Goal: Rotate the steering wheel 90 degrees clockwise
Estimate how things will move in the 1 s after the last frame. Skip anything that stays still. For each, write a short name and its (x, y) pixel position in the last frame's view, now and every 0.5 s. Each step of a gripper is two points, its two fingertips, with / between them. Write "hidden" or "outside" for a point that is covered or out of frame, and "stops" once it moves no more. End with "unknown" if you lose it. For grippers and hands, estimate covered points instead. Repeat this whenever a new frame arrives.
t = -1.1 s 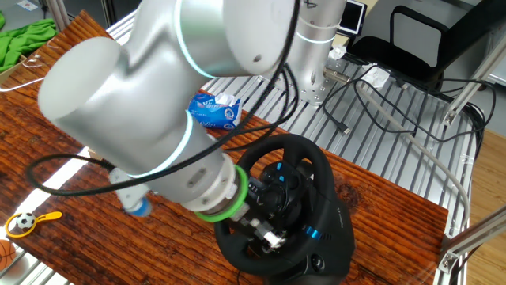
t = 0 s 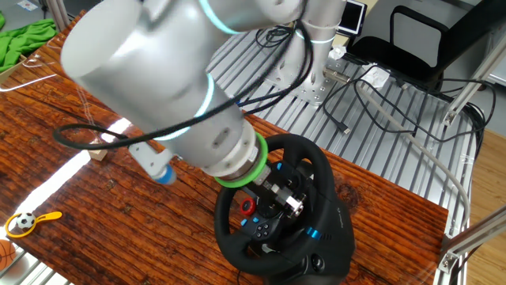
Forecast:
black two-finger robot gripper: (300, 213)/(279, 214) (307, 210)/(283, 210) (308, 206)/(283, 205)

